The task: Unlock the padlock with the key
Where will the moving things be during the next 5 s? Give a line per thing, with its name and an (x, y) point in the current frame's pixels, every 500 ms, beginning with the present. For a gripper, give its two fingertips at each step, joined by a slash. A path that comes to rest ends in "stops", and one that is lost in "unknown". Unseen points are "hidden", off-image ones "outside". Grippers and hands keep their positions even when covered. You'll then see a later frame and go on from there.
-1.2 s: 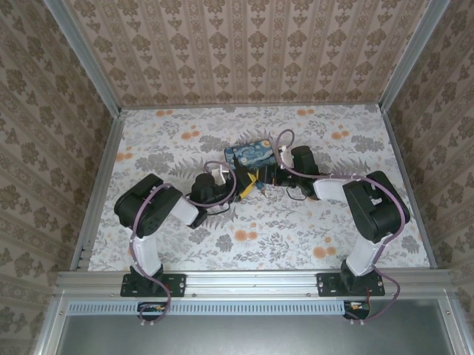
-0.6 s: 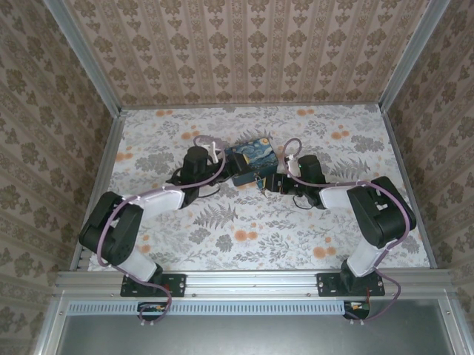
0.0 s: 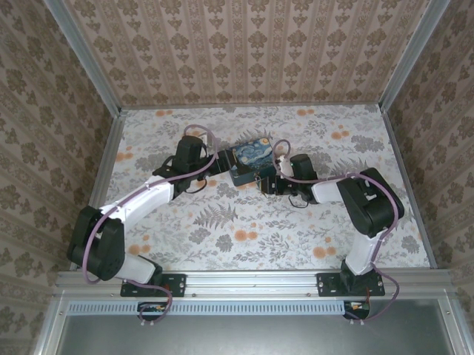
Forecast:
small teal padlock: (259, 183) (260, 182) (263, 182) (265, 182) (267, 181) (269, 178) (277, 161) (284, 172) (269, 193) (248, 216) (241, 220)
small metal key: (264, 192) (263, 192) (262, 192) (262, 192) (263, 191) (265, 189) hidden (283, 183) (268, 203) (249, 226) (242, 232)
robot's left gripper: (217, 163)/(232, 158) (214, 163)/(231, 158) (218, 155)/(241, 156) (223, 157)/(246, 163) (226, 159)/(248, 167) (230, 159)/(252, 168) (232, 159)/(253, 167) (232, 159)/(254, 166) (231, 155)/(254, 163) (215, 146)/(242, 151) (203, 160)/(230, 162)
robot's right gripper: (260, 185)/(267, 185) (261, 185)/(262, 185) (265, 185)/(265, 185) (267, 185)/(267, 185) (268, 185)/(268, 185) (270, 180)/(270, 180) (274, 164)/(275, 165) (284, 175)/(285, 175) (271, 192)/(271, 192) (248, 223)/(248, 223) (240, 223)/(241, 223)

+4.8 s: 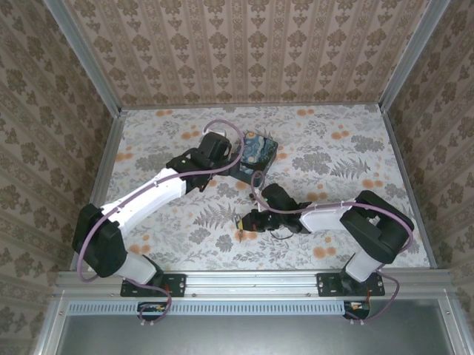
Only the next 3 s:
small teal padlock: (238, 223) (244, 216) (249, 214) stops
small metal key: (240, 235) (244, 227) stops
robot's left gripper: (205, 156)/(233, 159) (201, 160)/(229, 162) (198, 158)/(226, 158) (162, 150)/(192, 146) (118, 161)/(147, 153) (132, 174)/(159, 170) (138, 170)/(164, 168)
robot's right gripper: (241, 226)/(241, 226) (246, 219)/(246, 219) (260, 197)/(276, 202) (309, 147)/(332, 155) (330, 157)/(357, 162) (323, 168)/(348, 171) (317, 161)/(343, 161)

